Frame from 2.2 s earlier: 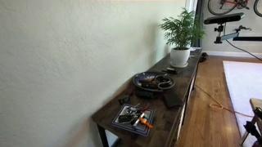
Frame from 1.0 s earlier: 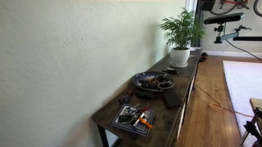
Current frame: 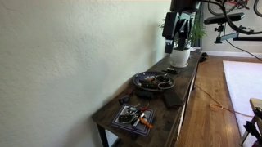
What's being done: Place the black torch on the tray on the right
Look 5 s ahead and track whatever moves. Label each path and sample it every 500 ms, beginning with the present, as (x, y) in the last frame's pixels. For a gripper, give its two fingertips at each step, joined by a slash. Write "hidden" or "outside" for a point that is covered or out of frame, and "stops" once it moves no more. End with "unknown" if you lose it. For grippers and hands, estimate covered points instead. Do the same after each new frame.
black two-finger gripper: (168, 53)/(180, 50) (166, 54)/(178, 51) (163, 59)/(174, 55) (154, 70)/(164, 63) (150, 74)/(160, 67) (148, 77)/(157, 69) (145, 85)/(153, 76) (138, 89)/(146, 81) (132, 94)/(139, 85) (128, 99)/(135, 90) (128, 101)/(134, 92)

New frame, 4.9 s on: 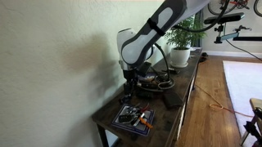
black torch: (144, 94) (144, 94) (144, 95) (144, 95) (144, 96) (144, 96) (144, 96) (144, 96) (145, 97) (146, 91) (147, 82)
black two-finger gripper: (128, 101)/(134, 92) (129, 100)/(135, 91) (130, 101)/(135, 92) (130, 103)/(135, 93) (129, 104)/(133, 94) (132, 99)/(135, 91) (138, 99)/(139, 91) (141, 102)/(140, 93) (142, 102)/(142, 95) (144, 94)/(143, 89) (146, 84)/(145, 80)

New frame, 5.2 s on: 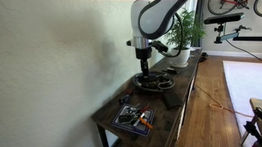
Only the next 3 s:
black two-finger gripper: (146, 80)/(145, 77) (146, 79)/(146, 75) (144, 79)/(144, 76) (142, 82)/(143, 78) (142, 82)/(144, 77) (142, 78)/(146, 72) (142, 76)/(148, 69)

